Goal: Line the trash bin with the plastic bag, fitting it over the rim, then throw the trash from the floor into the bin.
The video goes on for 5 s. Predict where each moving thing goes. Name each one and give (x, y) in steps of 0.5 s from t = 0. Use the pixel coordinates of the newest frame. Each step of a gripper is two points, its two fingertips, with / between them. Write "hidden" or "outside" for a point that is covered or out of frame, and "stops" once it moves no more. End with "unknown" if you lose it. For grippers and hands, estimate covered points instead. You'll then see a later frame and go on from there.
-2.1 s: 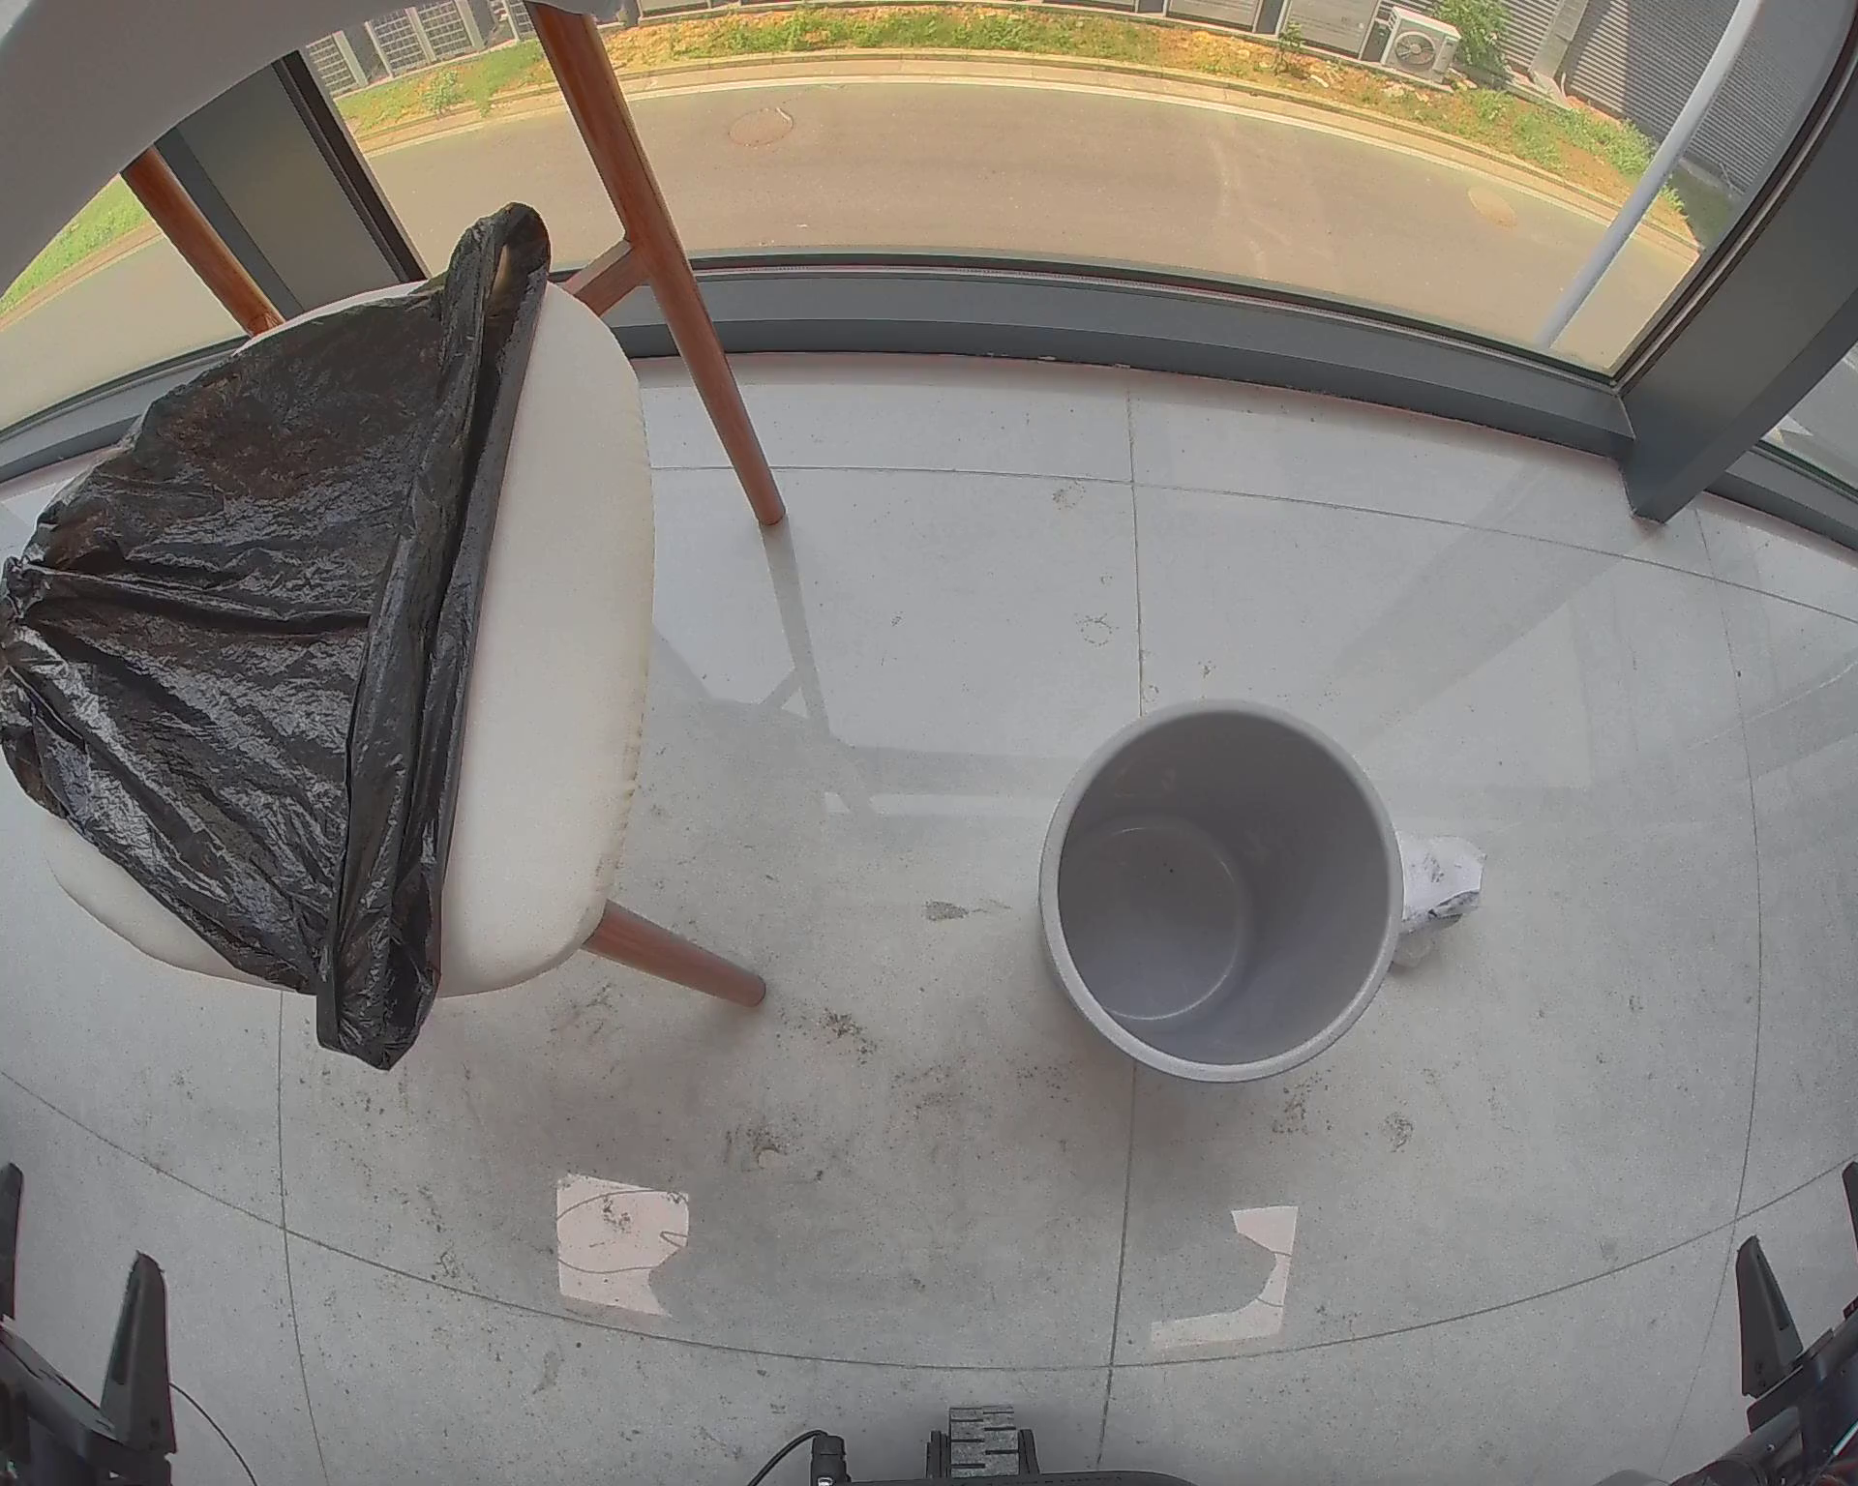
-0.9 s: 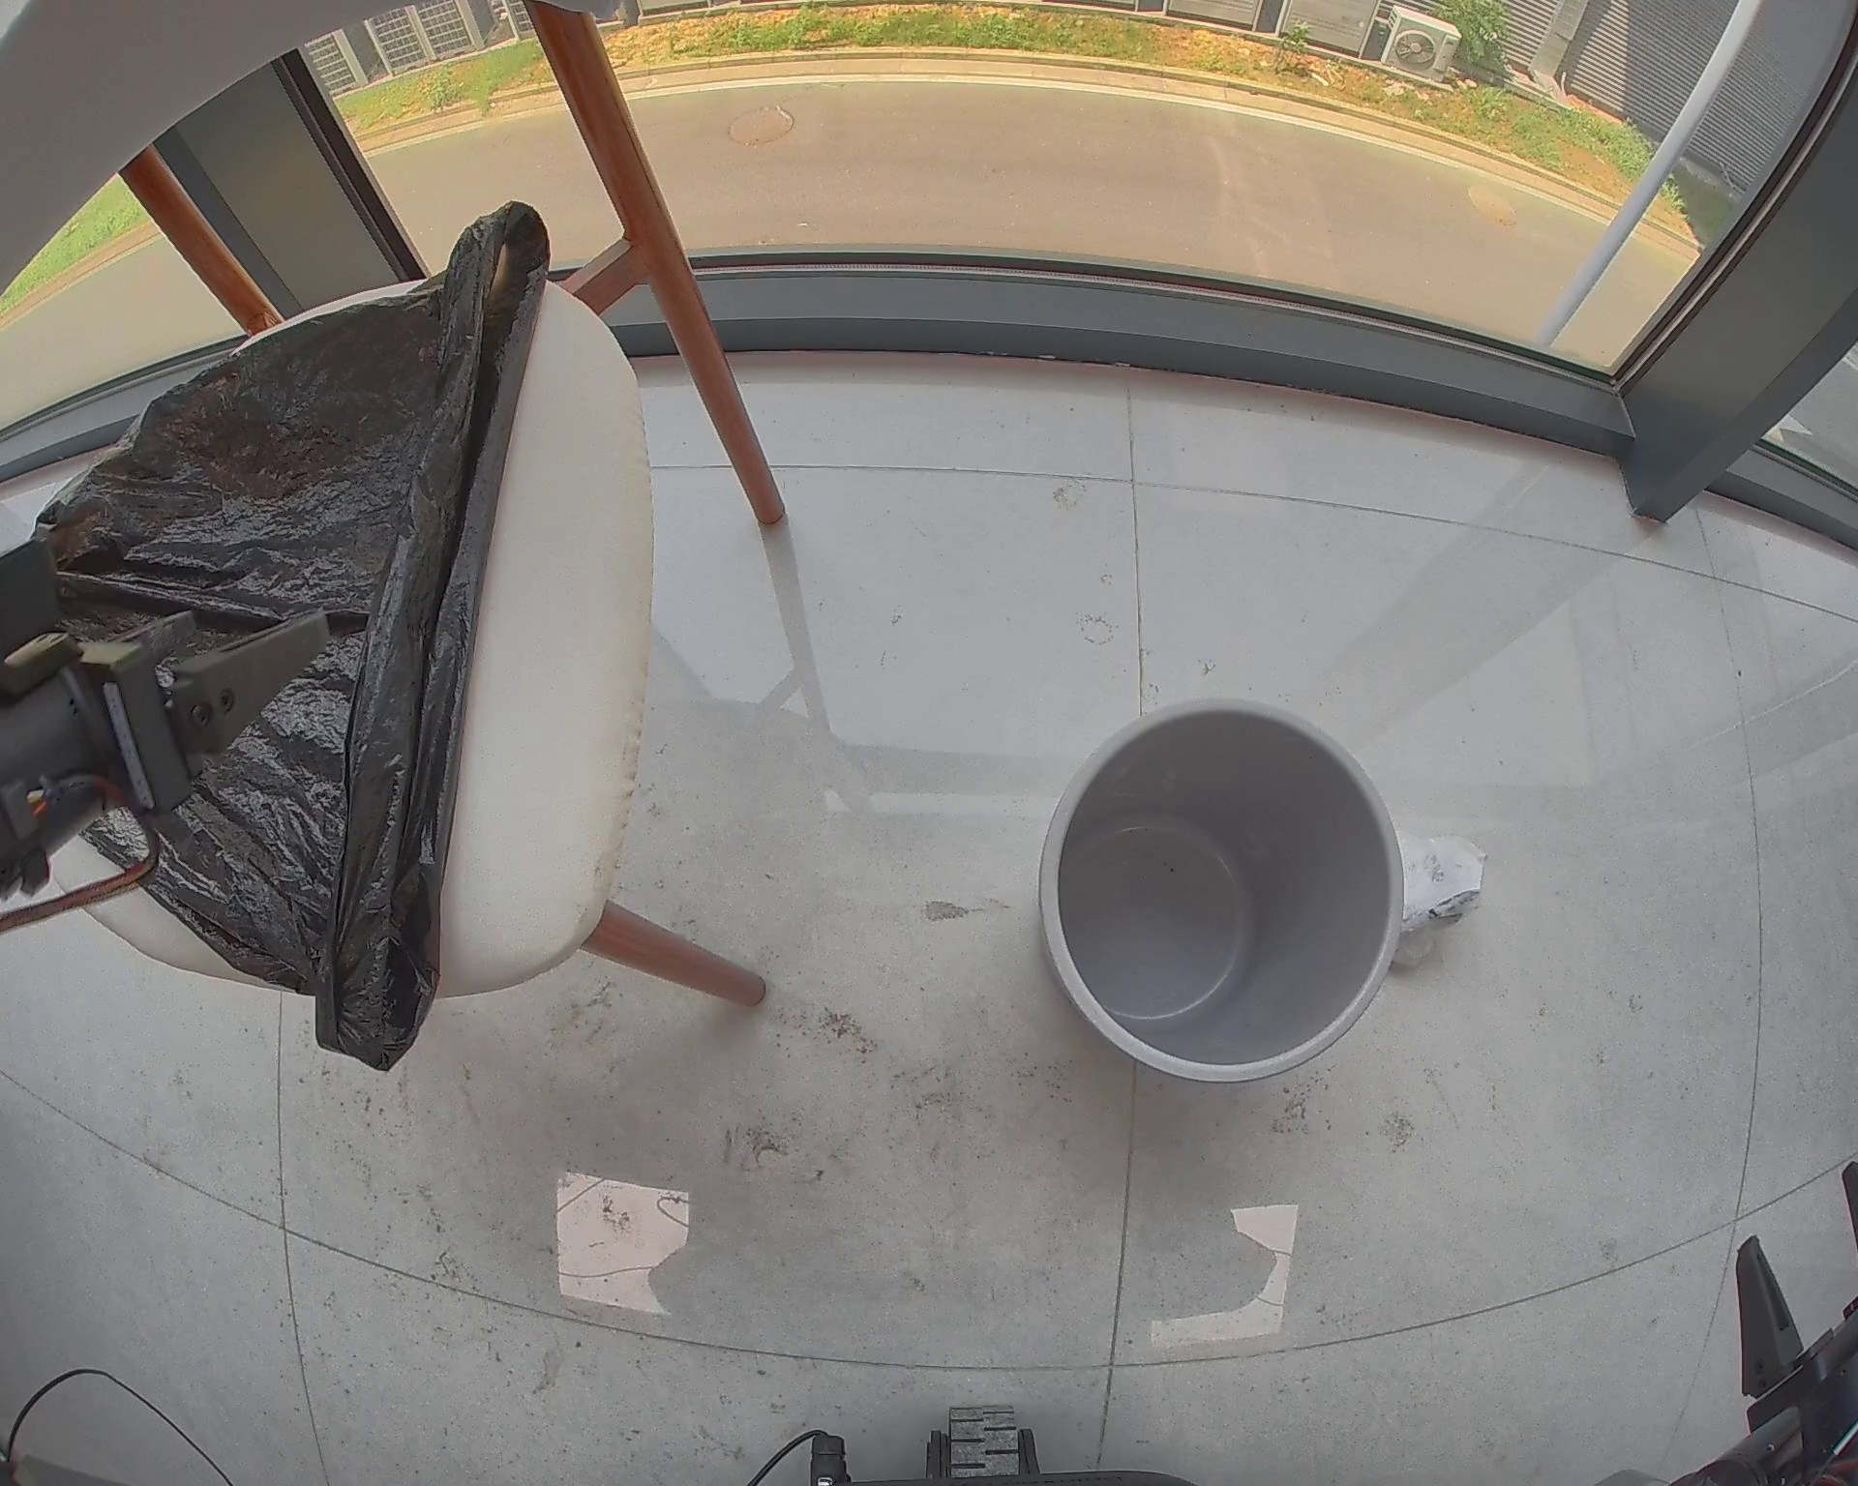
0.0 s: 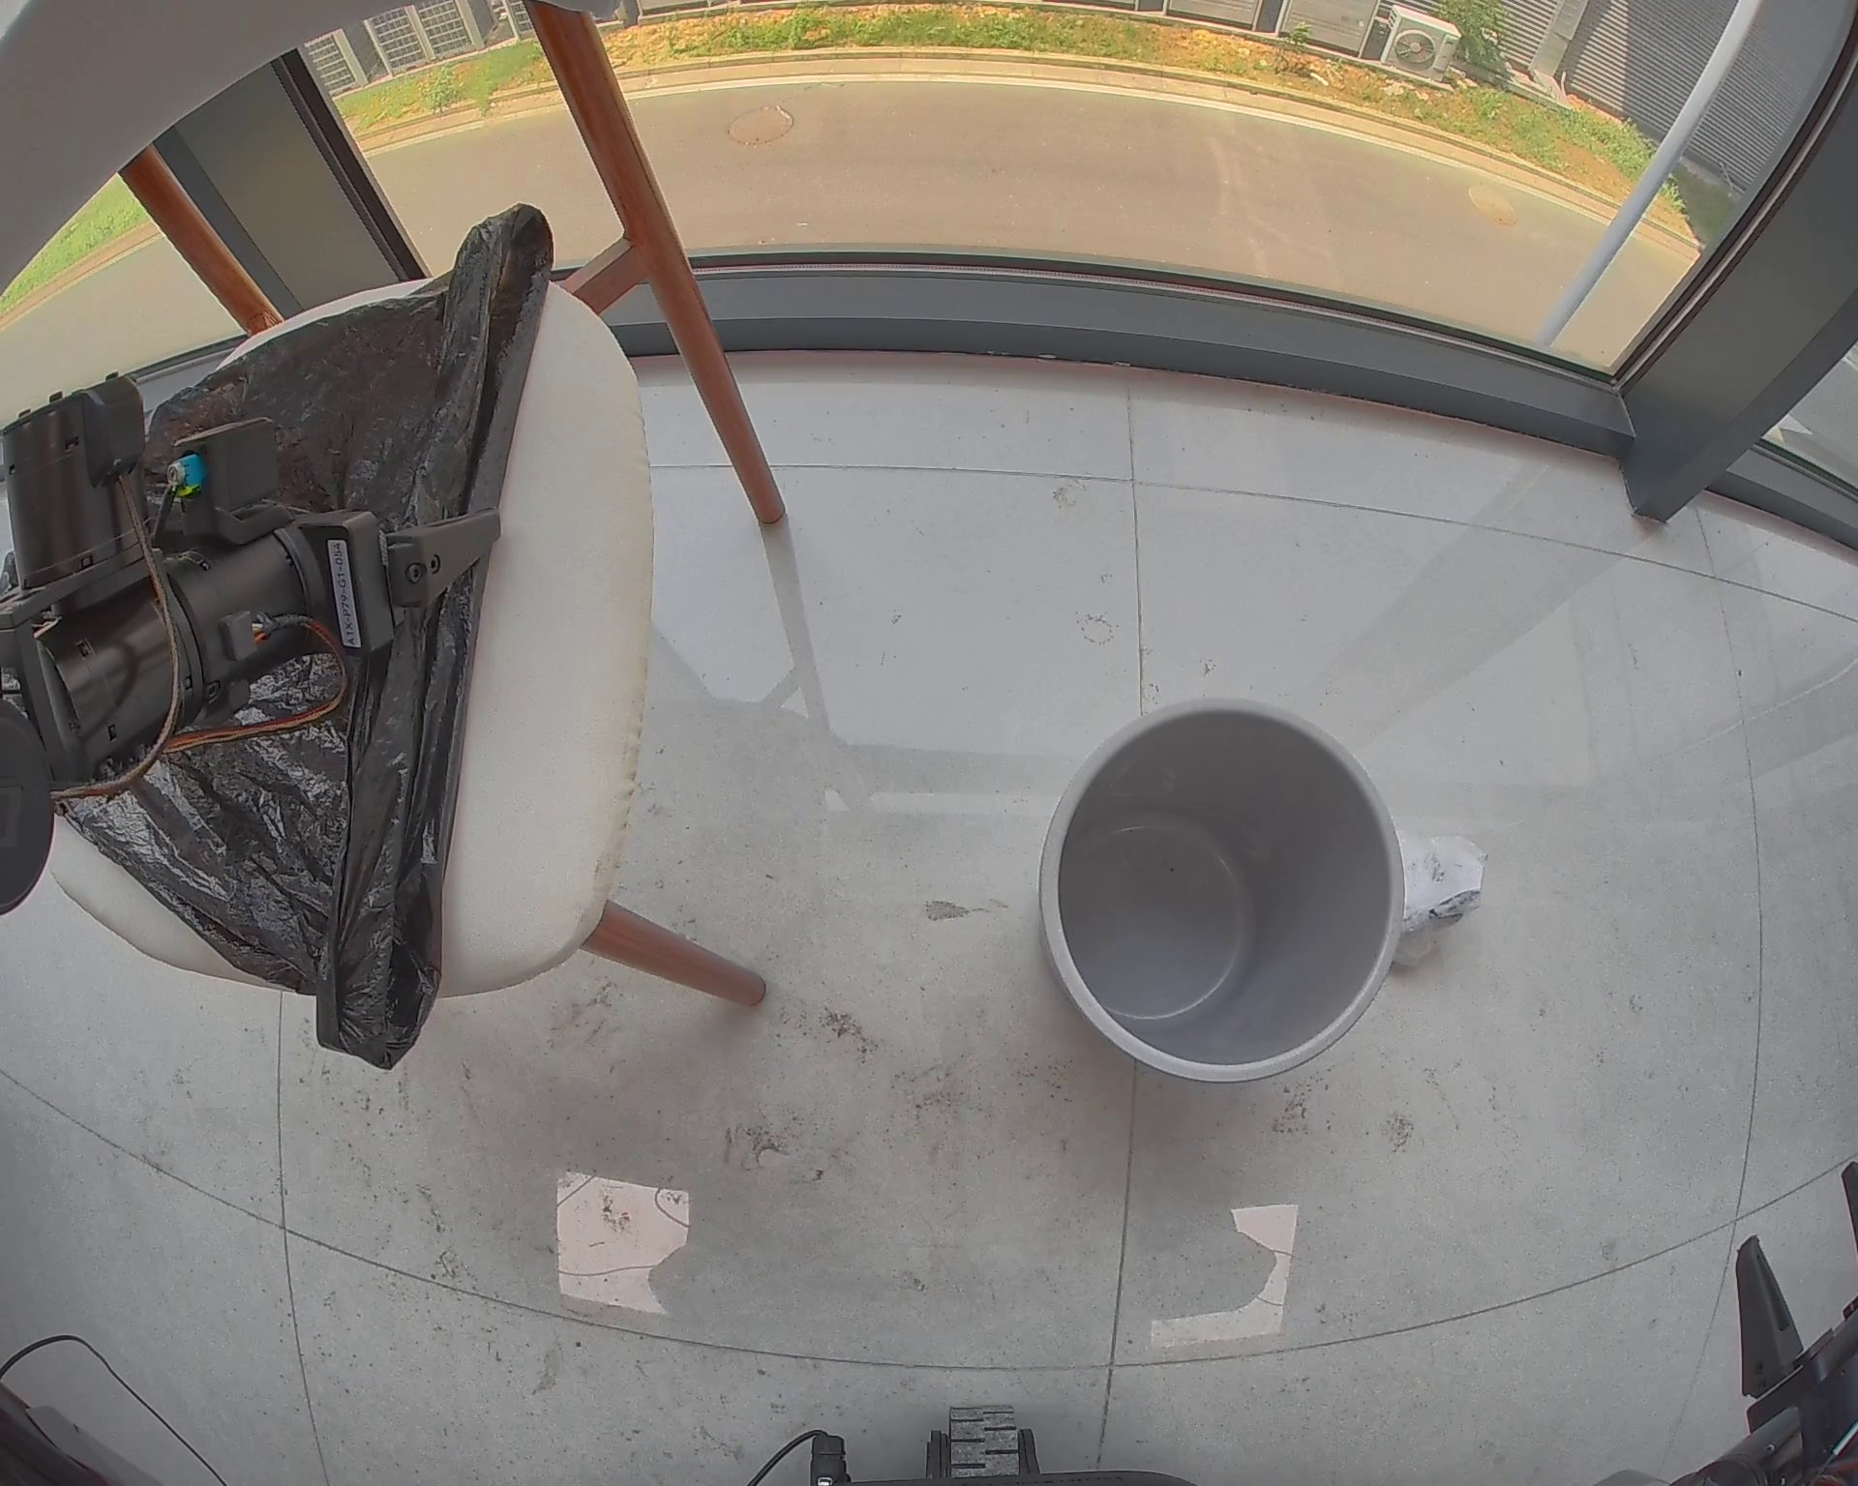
black plastic bag: (296, 633) (290, 624) (266, 636) (298, 697) (455, 725) (638, 743) (822, 760) (829, 792) (821, 805) (798, 813) (810, 821)
robot's left gripper: (349, 530)/(491, 527) (410, 536)/(421, 536) (367, 470)/(374, 463) (371, 595)/(369, 589) (373, 657)/(367, 653) (665, 673)/(661, 671) (1041, 763)/(1048, 763) (1081, 797)/(1089, 797) (1077, 791)/(1084, 791) (1076, 757)/(1084, 757) (1089, 801)/(1096, 802)
robot's right gripper: (1749, 1241)/(1846, 1175) (1749, 1241)/(1846, 1175) (1749, 1241)/(1846, 1175) (1748, 1243)/(1845, 1175) outside (1820, 720)/(1771, 783) (1345, 529)/(1369, 656) (1148, 561)/(1224, 674) (1172, 571)/(1248, 679) (1159, 613)/(1241, 712) (1109, 582)/(1195, 699)

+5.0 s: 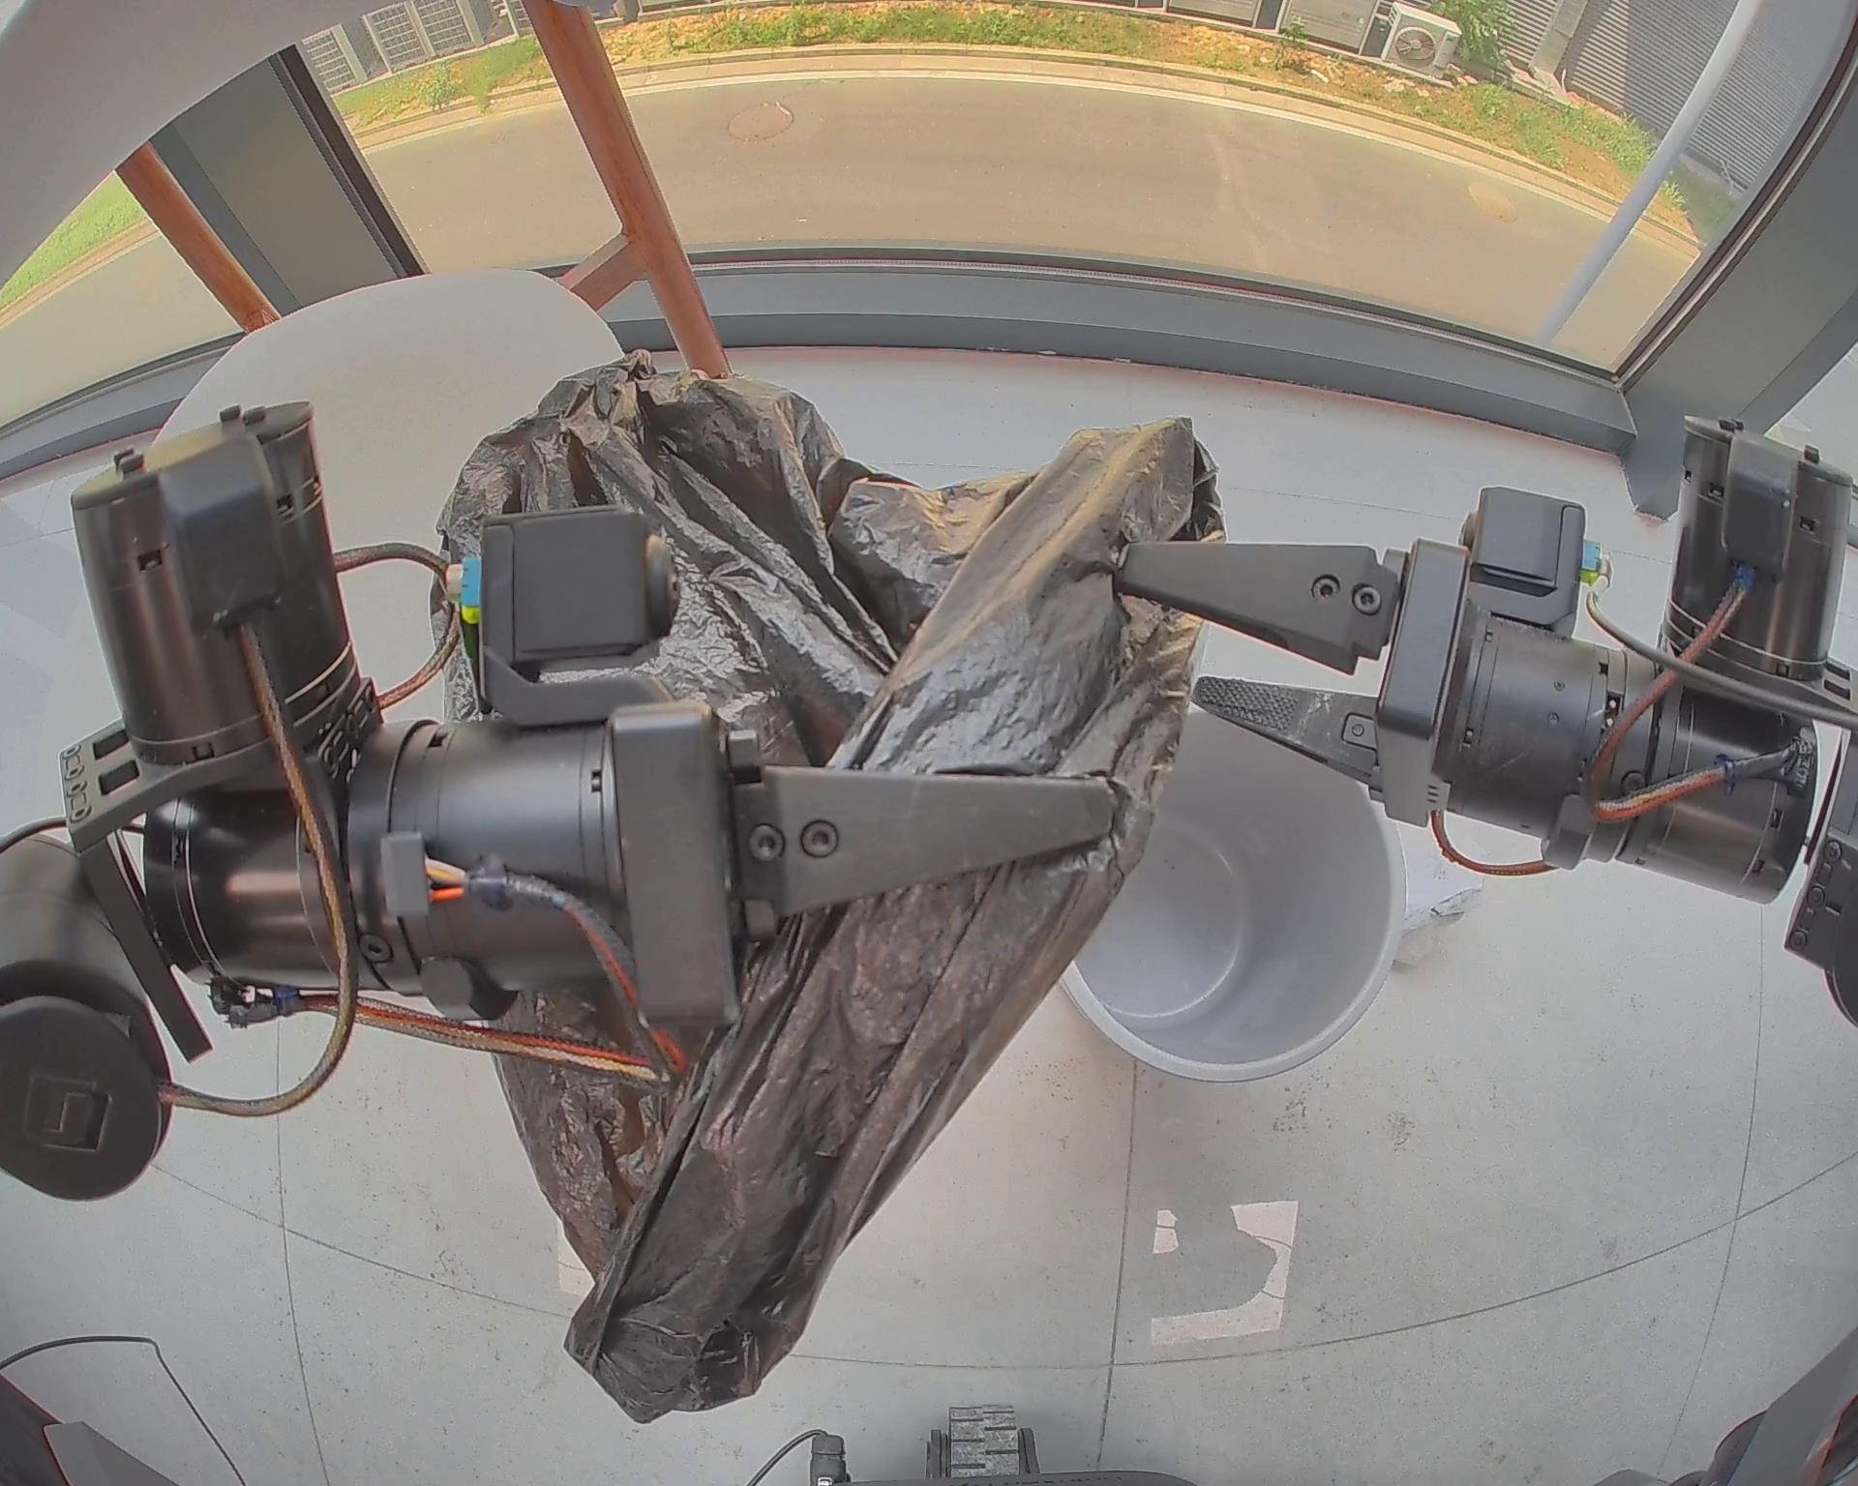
black plastic bag: (810, 821) (804, 821) (801, 812) (799, 811) (815, 801) (842, 792) (929, 845) (1016, 898) (1091, 942) (1118, 952) (1092, 995)
crumpled white trash wad: (1420, 897) (1420, 897) (1420, 897) (1420, 897) (1417, 898) (1411, 900) (1357, 908) (1303, 916) (1260, 923) hidden hidden
robot's left gripper: (1089, 801)/(1096, 802) (1088, 828)/(1096, 831) (1084, 843)/(1092, 847) (1079, 854)/(1087, 858) (1081, 849)/(1090, 853) (1093, 821)/(1101, 824) (1230, 904)/(1239, 908) (1243, 915)/(1252, 916) (1245, 842)/(1252, 839) (1235, 955)/(1241, 954) (1192, 1082)/(1197, 1081)
robot's right gripper: (1109, 582)/(1195, 699) (1062, 667)/(1154, 794) (1005, 511)/(1088, 697) (1015, 619)/(1022, 633) (1102, 649)/(1106, 655) (1119, 631)/(1123, 637) (1175, 679)/(1179, 684) (1202, 760)/(1207, 762) (1214, 798)/(1219, 799) (1270, 846)/(1275, 846) (1267, 929)/(1272, 929)

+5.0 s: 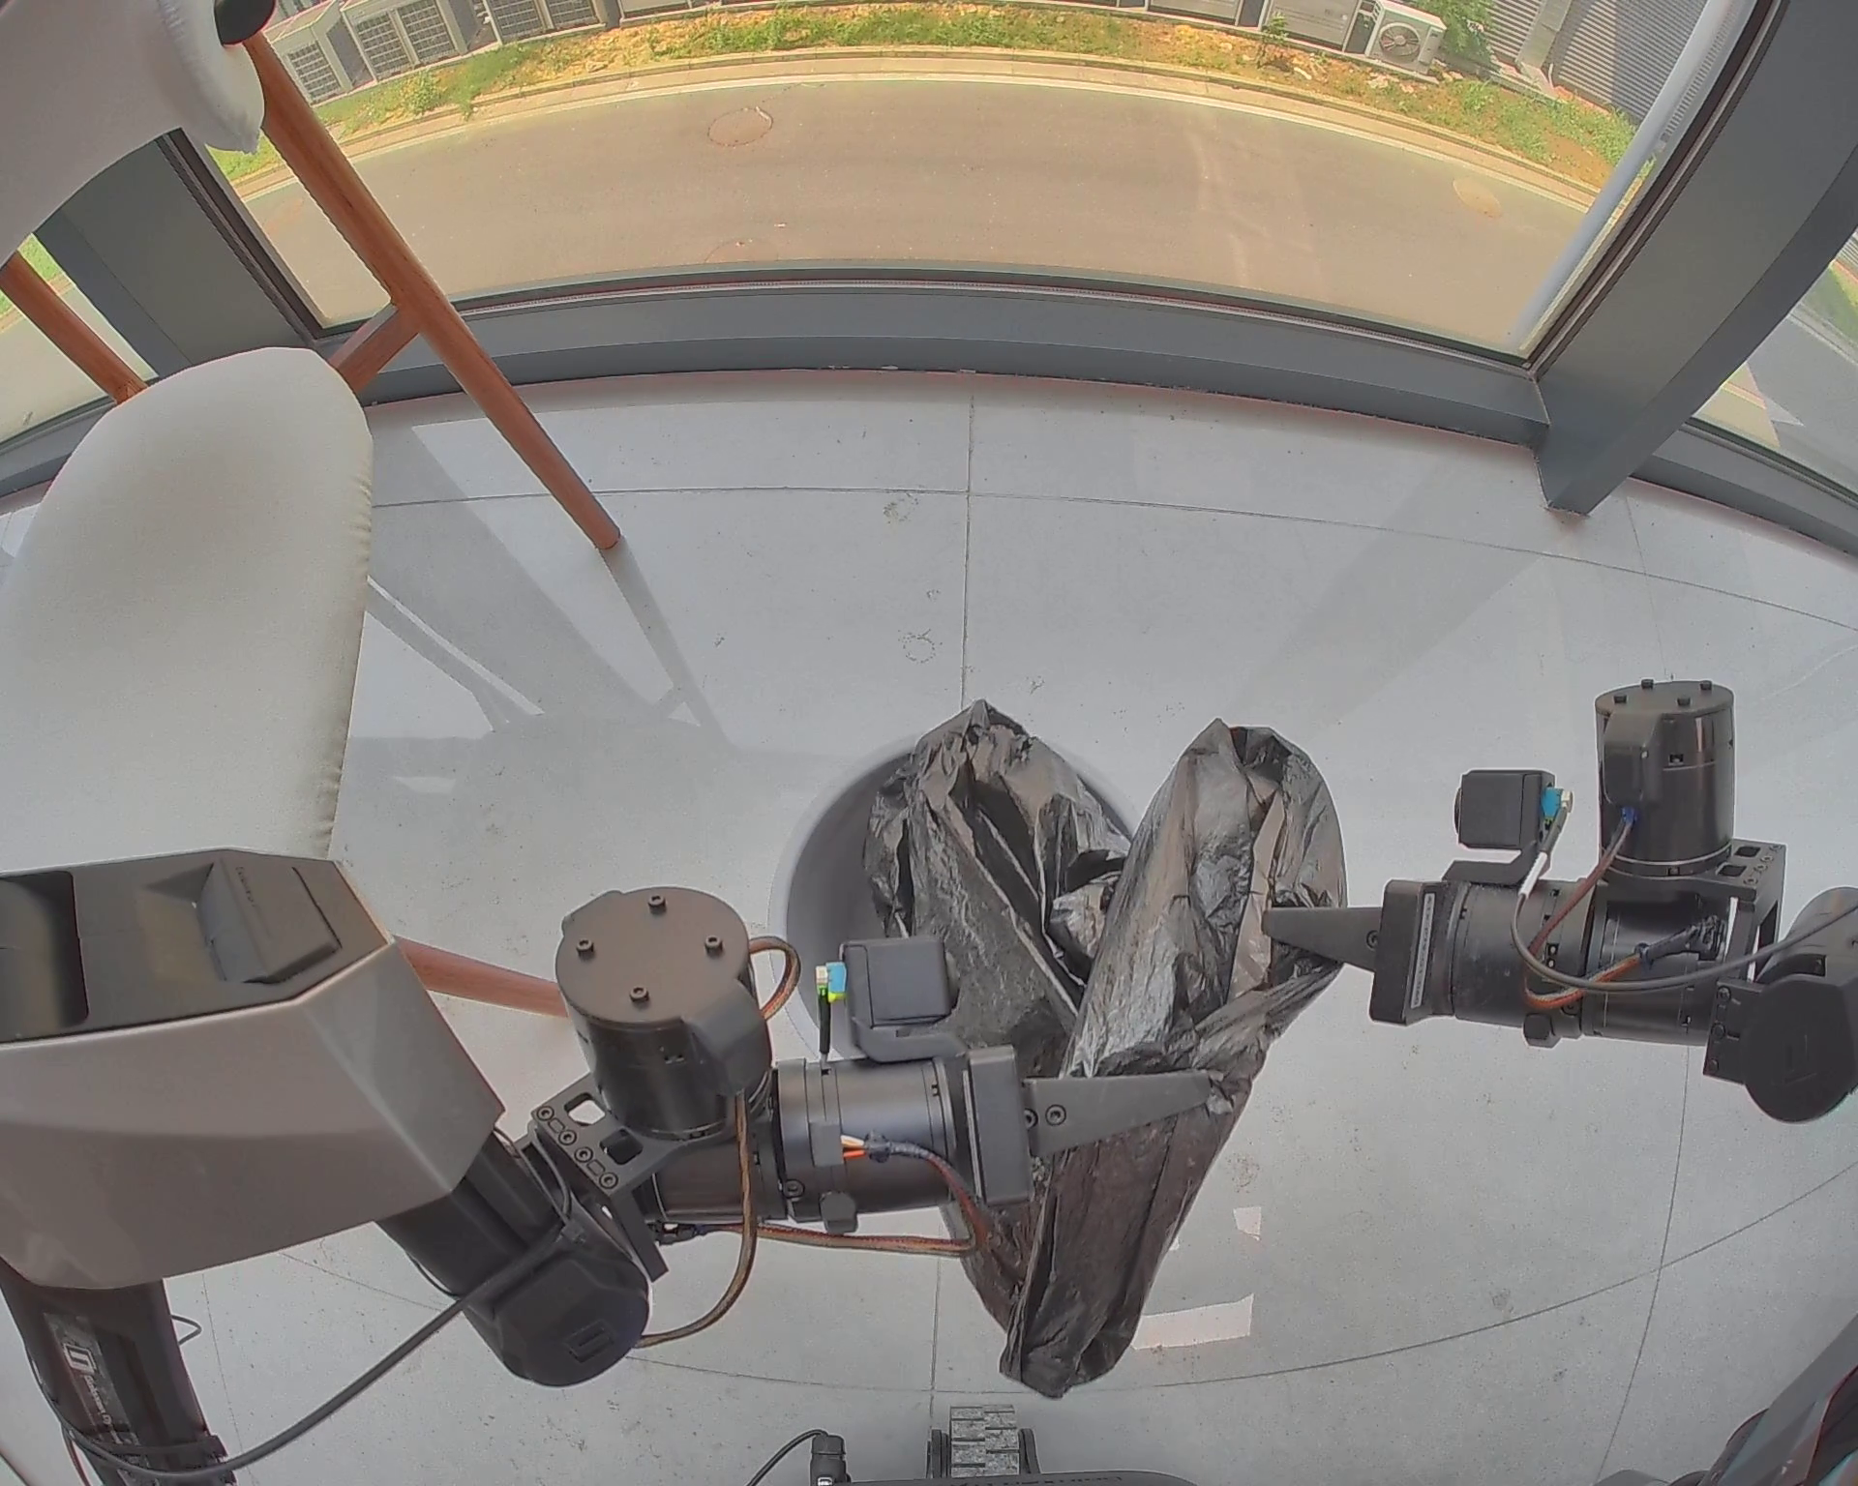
black plastic bag: (1092, 995) (1085, 1054) (1092, 1025) (1121, 1001) (1130, 985) (1139, 970) (1129, 929) (1064, 894) (1034, 903) (1031, 936) (1001, 922)
robot's left gripper: (1192, 1082)/(1197, 1081) (1187, 1123)/(1191, 1123) (1202, 1091)/(1215, 1090) (1156, 1055)/(1244, 1038) (1161, 1081)/(1249, 1082) (1195, 1060)/(1199, 1059) (977, 811)/(981, 809) (884, 792)/(887, 788) (878, 782)/(883, 780) (955, 824)/(961, 823) (836, 776)/(841, 775)
robot's right gripper: (1267, 929)/(1272, 929) (1240, 970)/(1245, 969) (1241, 910)/(1246, 910) (1256, 906)/(1261, 906) (1254, 900)/(1259, 900) (1261, 880)/(1265, 880) (1266, 857)/(1271, 857) (1230, 816)/(1234, 816) (1215, 790)/(1219, 790) (1195, 824)/(1290, 819) (1262, 891)/(1354, 879)

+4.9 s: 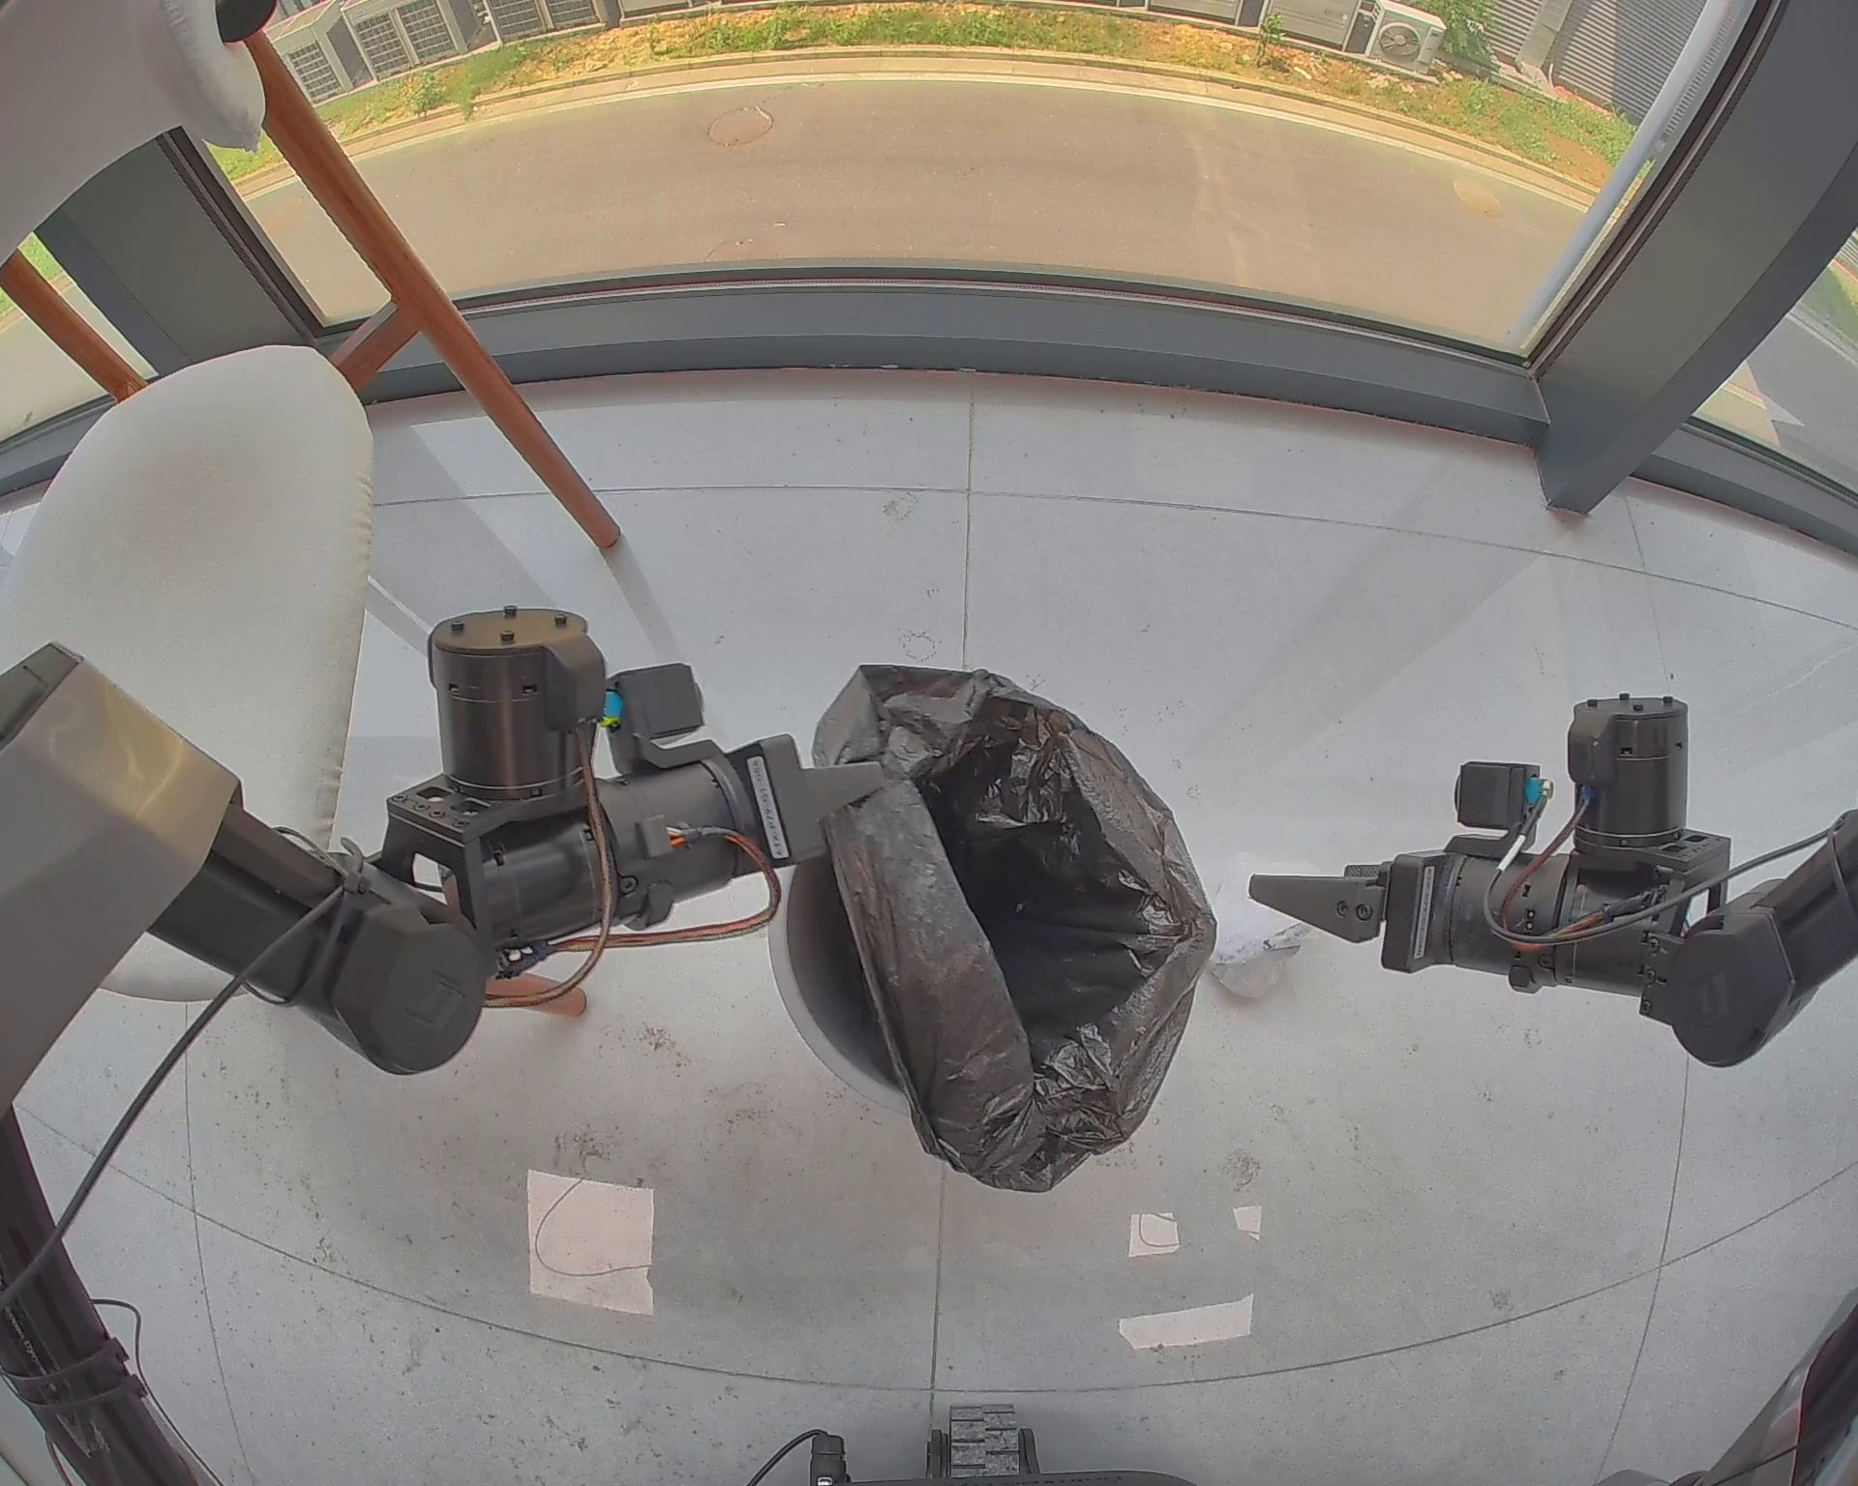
black plastic bag: (1010, 920) (964, 932) (943, 920) (969, 933) stops
robot's left gripper: (869, 778)/(875, 776) (738, 841)/(744, 841) (689, 857)/(695, 857) (624, 911)/(751, 927) (791, 1068)/(939, 1049) (856, 1023)/(1006, 976) (880, 1045)/(1001, 1004) (914, 1039)/(921, 1036) (812, 1115)/(820, 1113) (723, 1149)/(811, 1127) (665, 1066)/(821, 1024)
robot's right gripper: (1253, 892)/(1347, 882) (1283, 904)/(1375, 890) (1290, 901)/(1381, 887) (1296, 921)/(1388, 905) (1304, 934)/(1395, 916) (1308, 928)/(1399, 910) (1307, 928)/(1398, 911) (1308, 928)/(1399, 911) (1307, 929)/(1398, 911) (1315, 928)/(1406, 912) (1417, 888)/(1502, 888)

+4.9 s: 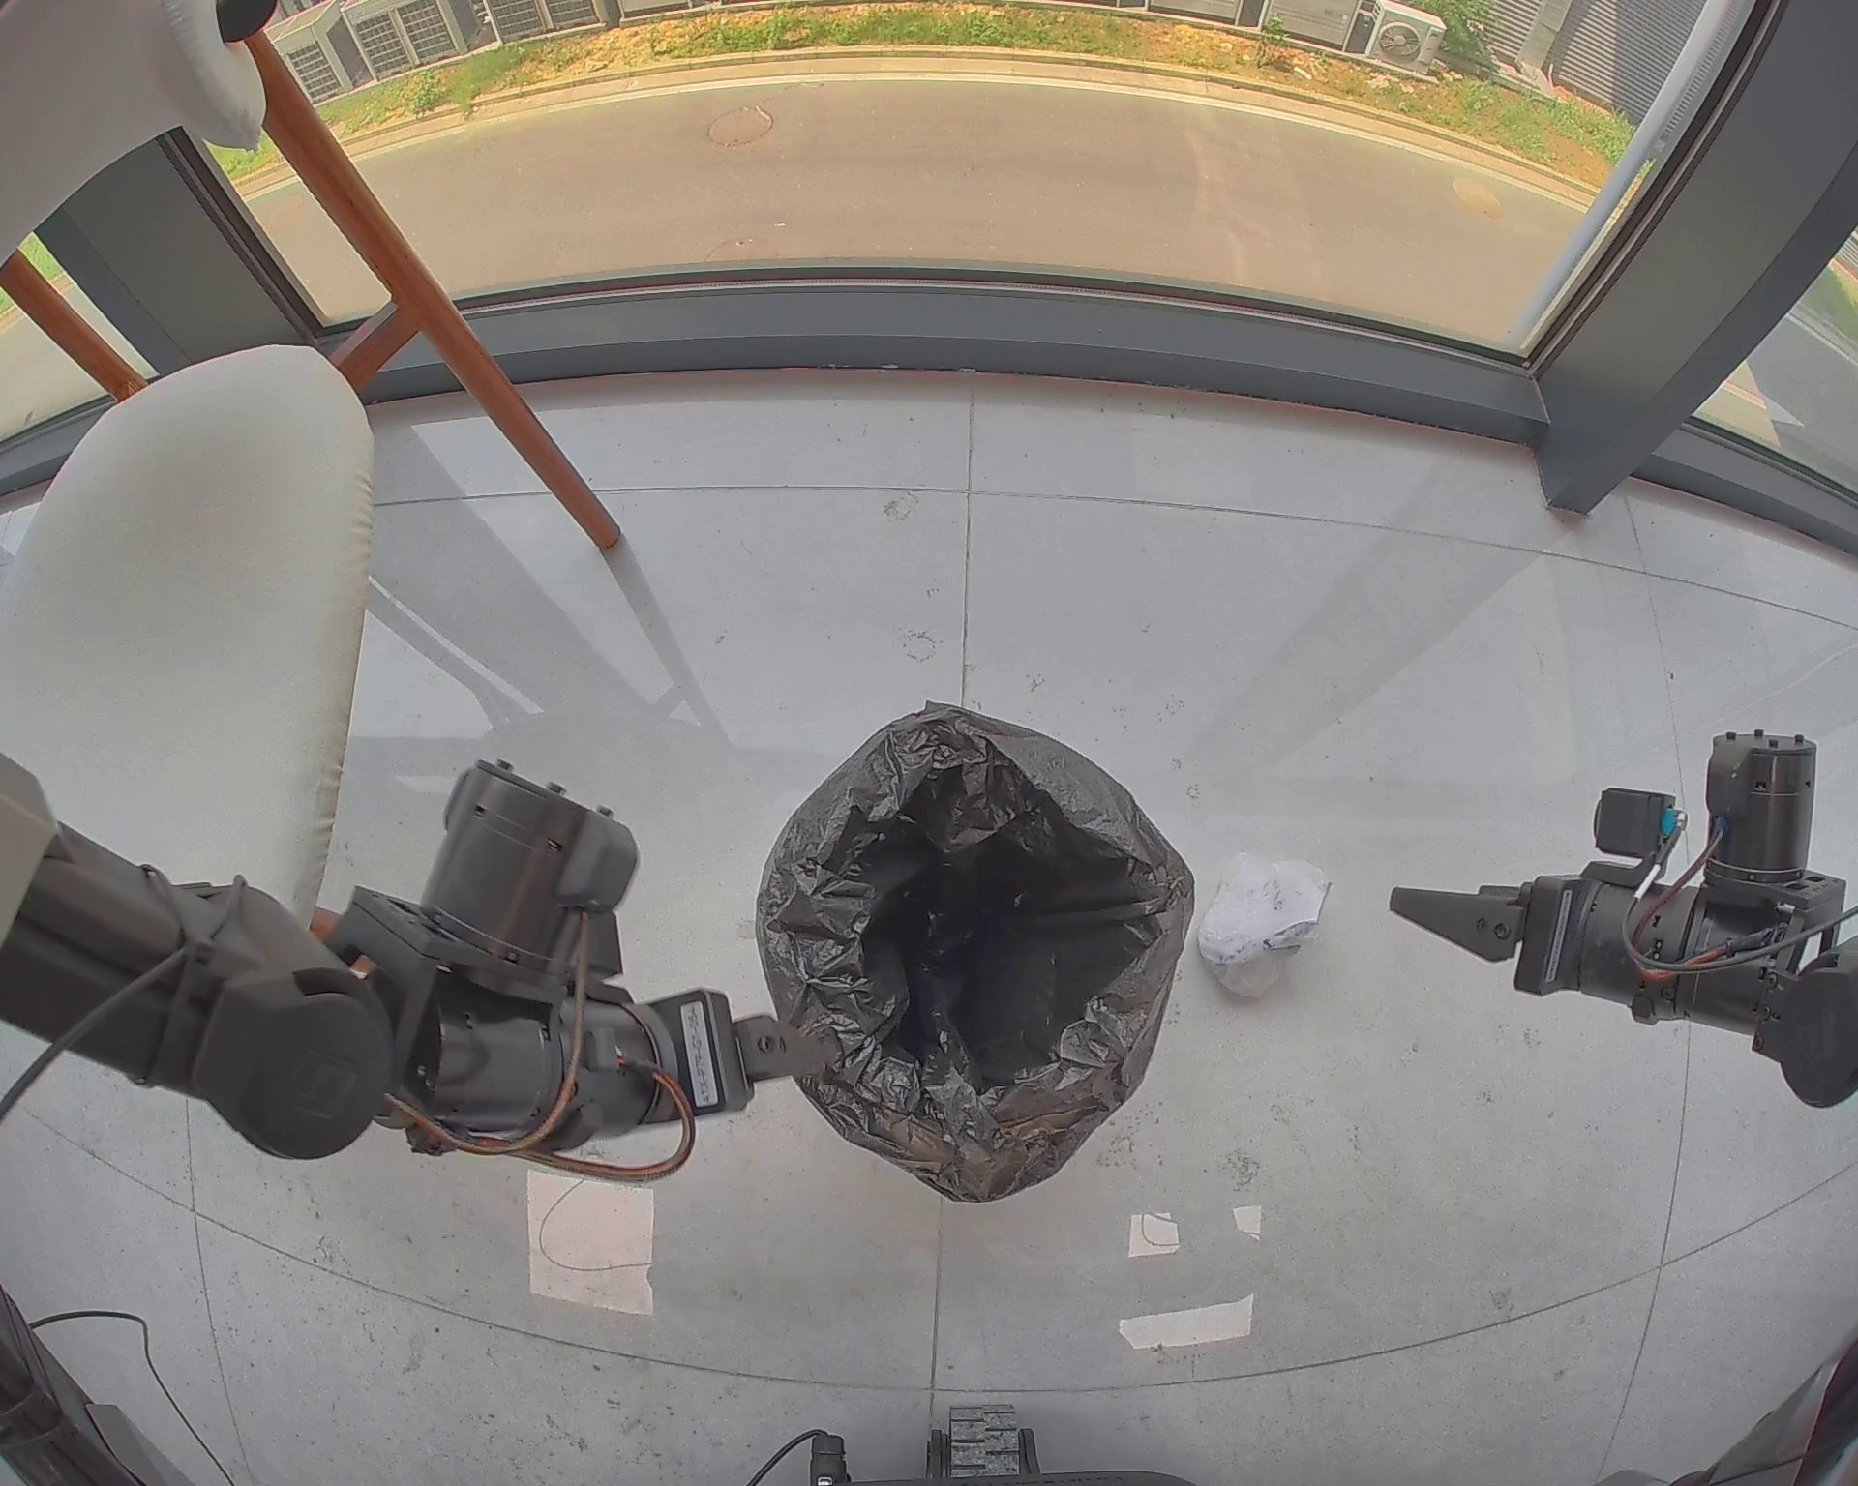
black plastic bag: (972, 946) (972, 946) (975, 920) (989, 865) (1002, 810) stops
crumpled white trash wad: (1260, 923) (1260, 923) (1260, 900) (1267, 858) (1274, 816) (1280, 821) (1286, 827) (1405, 688) (1318, 775) (1174, 797) (1031, 818)
robot's left gripper: (656, 1102)/(814, 1066) (671, 975)/(816, 929) (663, 926)/(800, 868) (577, 911)/(730, 898) (552, 920)/(705, 912) (547, 897)/(700, 888) (542, 897)/(695, 888) (526, 906)/(678, 898) (528, 927)/(677, 924) (536, 915)/(682, 915) (532, 909)/(678, 908)
robot's right gripper: (1396, 905)/(1481, 901) (1448, 851)/(1532, 848) (1381, 855)/(1466, 853) (1333, 848)/(1421, 846) (1290, 834)/(1378, 831) (1278, 801)/(1365, 805) (1302, 826)/(1309, 827) (1420, 686)/(1427, 690) (1323, 772)/(1329, 774) (1173, 808)/(1181, 808) (1098, 754)/(1194, 773)

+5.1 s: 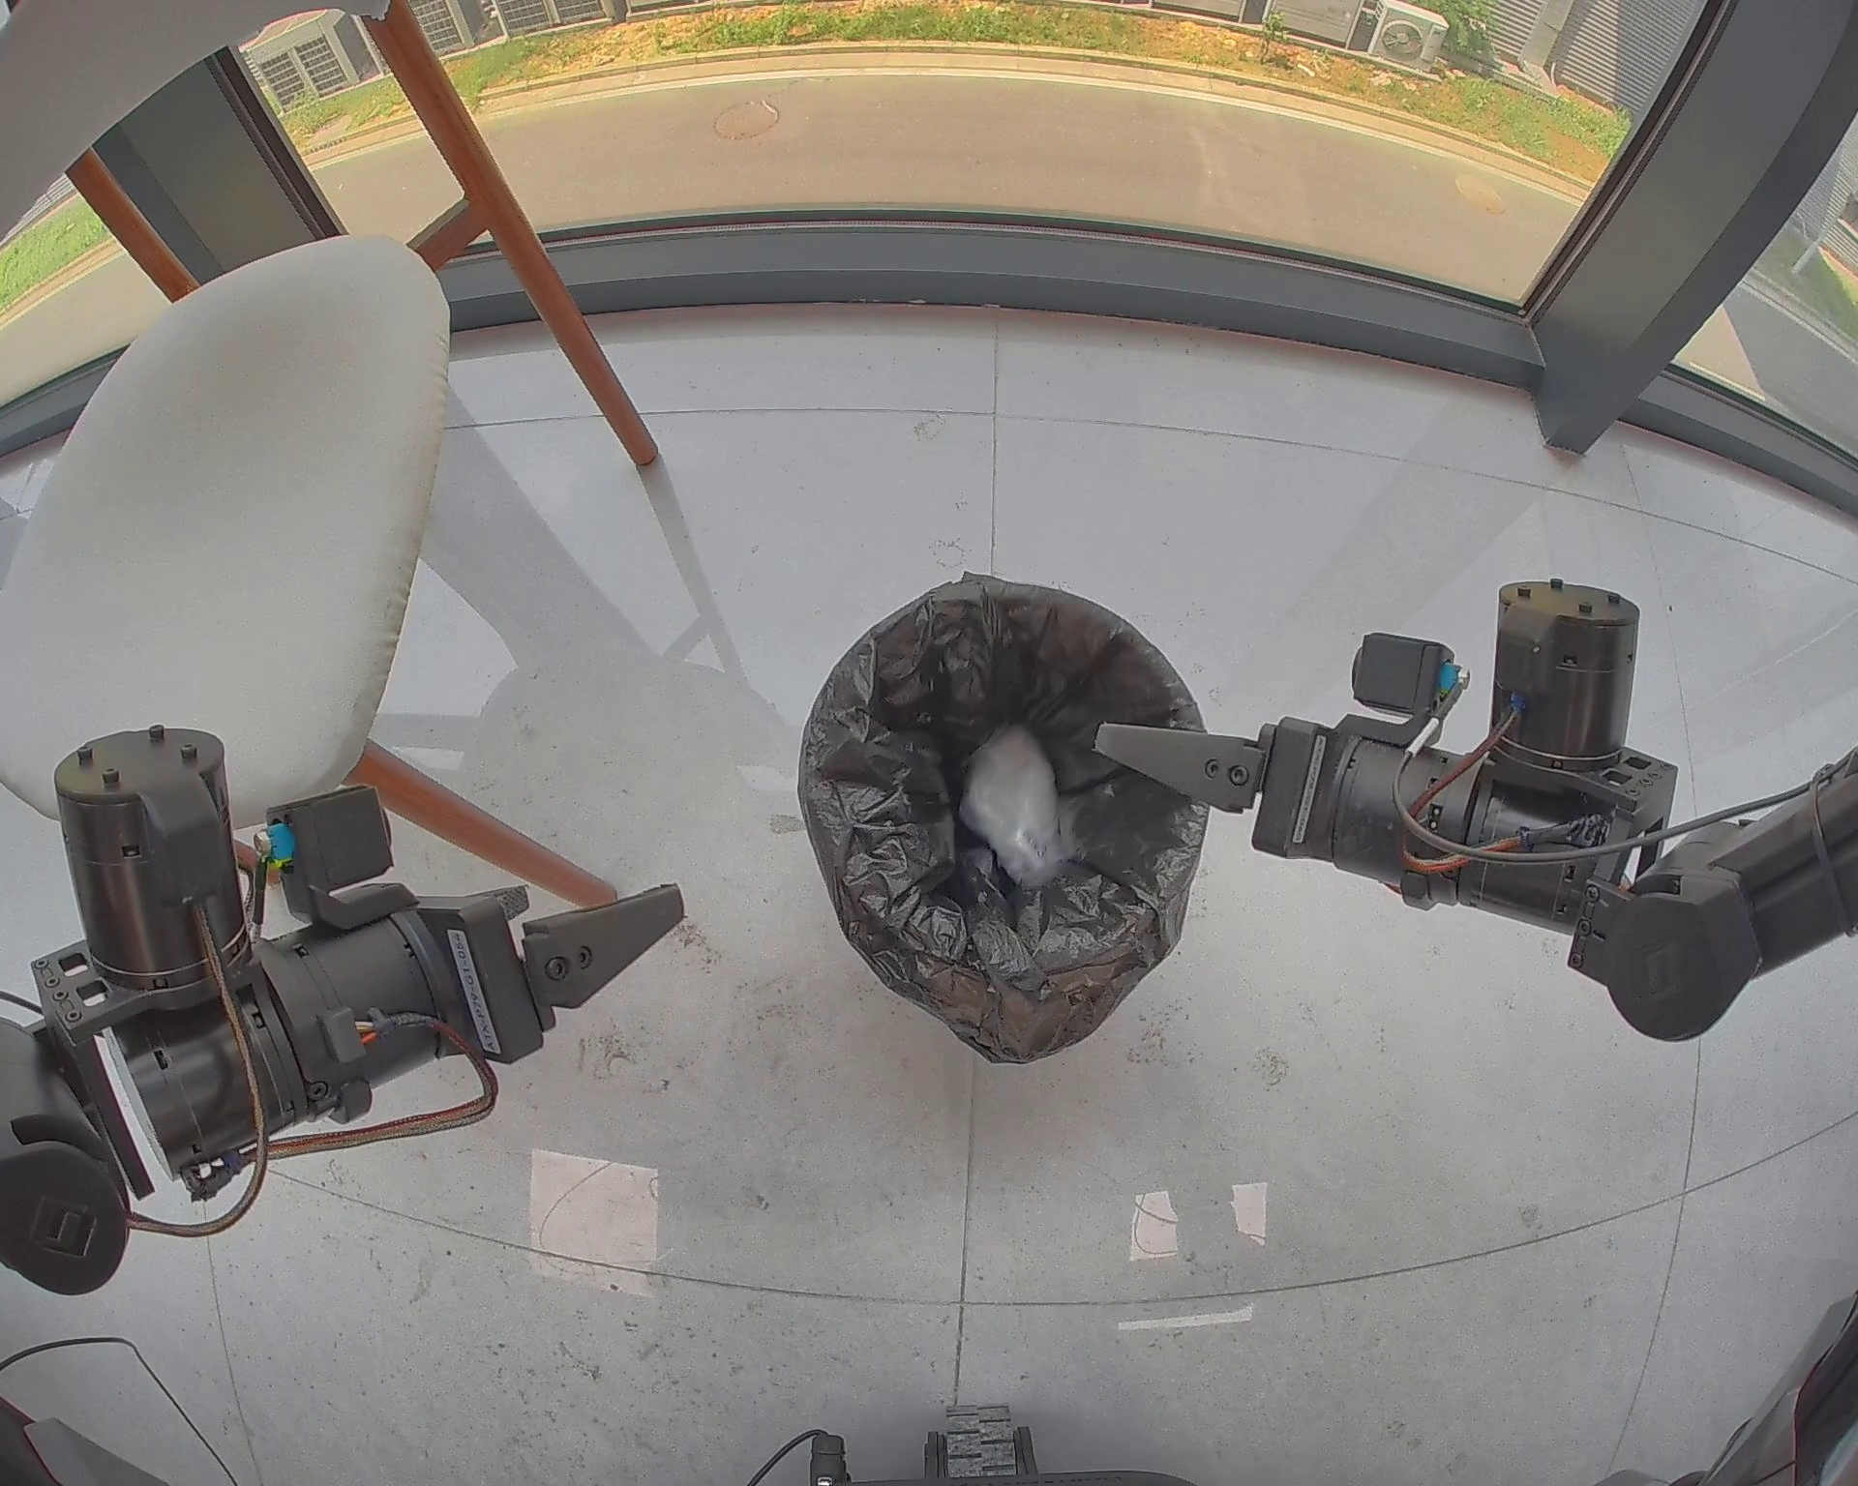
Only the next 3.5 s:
black plastic bag: (1004, 810) (1004, 810) (1004, 810) (1004, 810) (1004, 810) (1010, 808) (1070, 805) (1204, 802)
crumpled white trash wad: (1016, 804) (1031, 787) (1031, 787) (1031, 787) (1031, 787) (1036, 785) (1089, 784) (1205, 784)
robot's left gripper: (526, 905)/(672, 903) (315, 835)/(435, 817) (61, 1056)/(155, 1081) (75, 1239)/(195, 1290) (35, 1236)/(143, 1257) (110, 1259)/(250, 1341) stops
robot's right gripper: (1104, 744)/(1206, 765) (1465, 648)/(1545, 698) (1776, 892)/(1829, 895) (1752, 1229)/(1848, 1143) (1740, 1252)/(1842, 1174) stops

